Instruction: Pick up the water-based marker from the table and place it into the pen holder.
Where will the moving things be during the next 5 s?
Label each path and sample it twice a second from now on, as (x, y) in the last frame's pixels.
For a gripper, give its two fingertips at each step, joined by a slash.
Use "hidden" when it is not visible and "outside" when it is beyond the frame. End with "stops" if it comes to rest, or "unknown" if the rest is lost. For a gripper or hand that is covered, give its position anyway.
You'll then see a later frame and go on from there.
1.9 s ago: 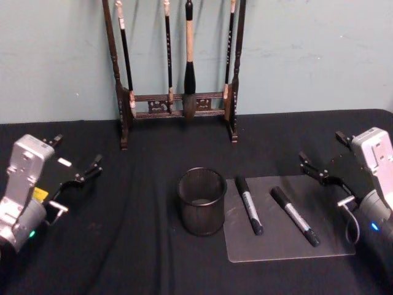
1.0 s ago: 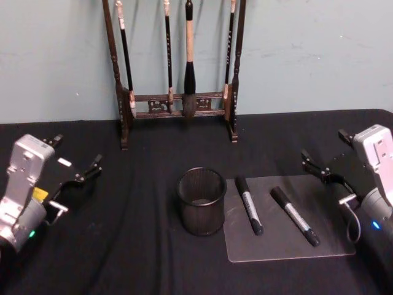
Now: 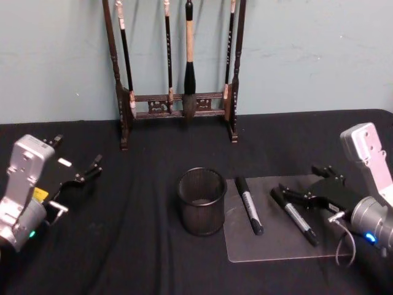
black marker with white label: (295, 217) (295, 217) (295, 217) (295, 217) (296, 216) (297, 214) (297, 214) (298, 183) (250, 162) (207, 146) (191, 157)
robot's right gripper: (284, 187)/(315, 170) (279, 199)/(309, 183) (276, 205)/(305, 189) (274, 209)/(303, 193) (275, 208)/(301, 194) (285, 203)/(292, 199) (285, 203)/(292, 199) (285, 173)/(293, 169) (239, 122)/(246, 117) (188, 133)/(195, 127) (175, 142)/(182, 136)

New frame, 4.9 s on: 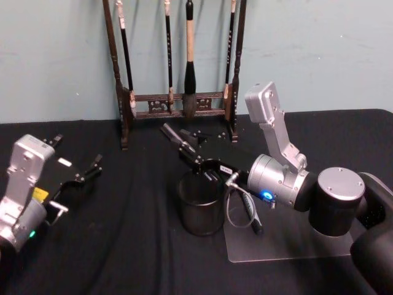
black marker with white label: (191, 154) (193, 168) (196, 182) (198, 193) stops
robot's right gripper: (175, 142)/(182, 136) (176, 141)/(182, 135) (169, 146)/(187, 130) (165, 151)/(192, 127) (184, 138)/(213, 118) (220, 136)/(254, 120) (234, 159)/(266, 145) (236, 180)/(267, 166) (234, 194)/(265, 179) (233, 196)/(264, 183) (233, 199)/(263, 185)

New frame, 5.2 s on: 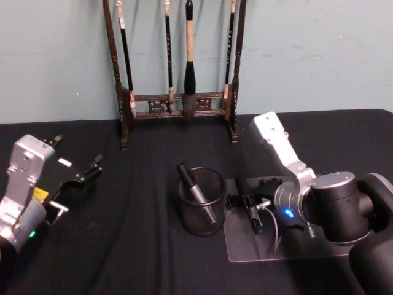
black marker with white label: (249, 205) (249, 205) (252, 204) (254, 202) (249, 178) (226, 142) (198, 140) (194, 156) (197, 173) (200, 191) (200, 190)
robot's right gripper: (233, 199)/(264, 185) (238, 196)/(258, 186) (245, 193)/(252, 189) (245, 193)/(252, 189) (244, 163)/(252, 159) (217, 124)/(225, 120) (180, 127)/(188, 122) (176, 135)/(183, 130) (176, 135)/(184, 130) (171, 137)/(187, 127) (165, 141)/(194, 123)

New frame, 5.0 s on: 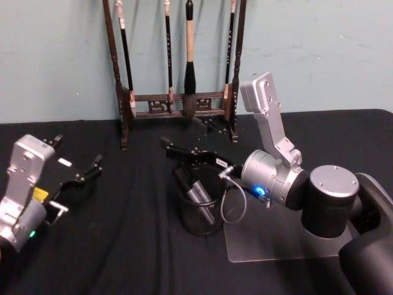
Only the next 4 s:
robot's right gripper: (165, 141)/(194, 123) (164, 142)/(195, 123) (200, 121)/(234, 106) (249, 134)/(283, 123) (257, 148)/(290, 138) stops

